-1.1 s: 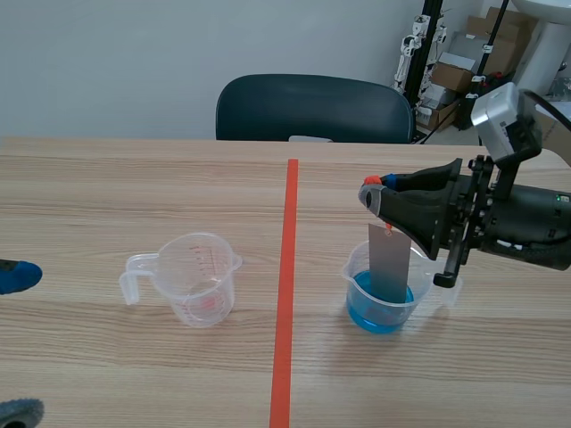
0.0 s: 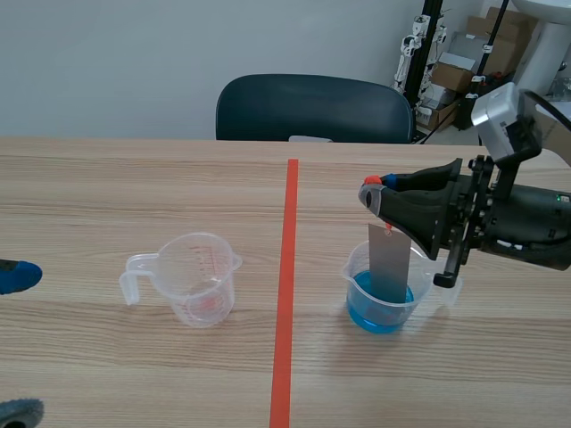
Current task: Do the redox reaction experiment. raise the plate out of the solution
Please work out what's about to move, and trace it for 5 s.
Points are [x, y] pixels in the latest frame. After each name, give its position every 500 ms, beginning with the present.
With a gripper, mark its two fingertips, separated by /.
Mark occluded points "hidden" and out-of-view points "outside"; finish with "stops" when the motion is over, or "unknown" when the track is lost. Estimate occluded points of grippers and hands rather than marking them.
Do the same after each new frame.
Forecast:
grey metal plate: [389, 268] [392, 263] [393, 252] [396, 227] [400, 202] [414, 166] [433, 124] [436, 121] stops
orange alligator clip: [379, 202] [389, 194] [391, 176] [399, 142] [407, 108] [430, 62] [461, 11] [464, 6] stops
robot's left gripper: [26, 282]/[23, 398] [26, 282]/[23, 398] [36, 270]/[40, 317] [137, 288]/[138, 292] [197, 251]/[197, 251] [255, 233]/[255, 233] [283, 233]/[283, 233] [287, 199]/[287, 199] [310, 205]/[310, 205] stops
robot's right gripper: [373, 194]/[373, 193] [384, 186]/[385, 185] [385, 162]/[385, 161] [389, 144]/[390, 143] [397, 95]/[397, 93] [413, 62]/[413, 61] outside outside stops

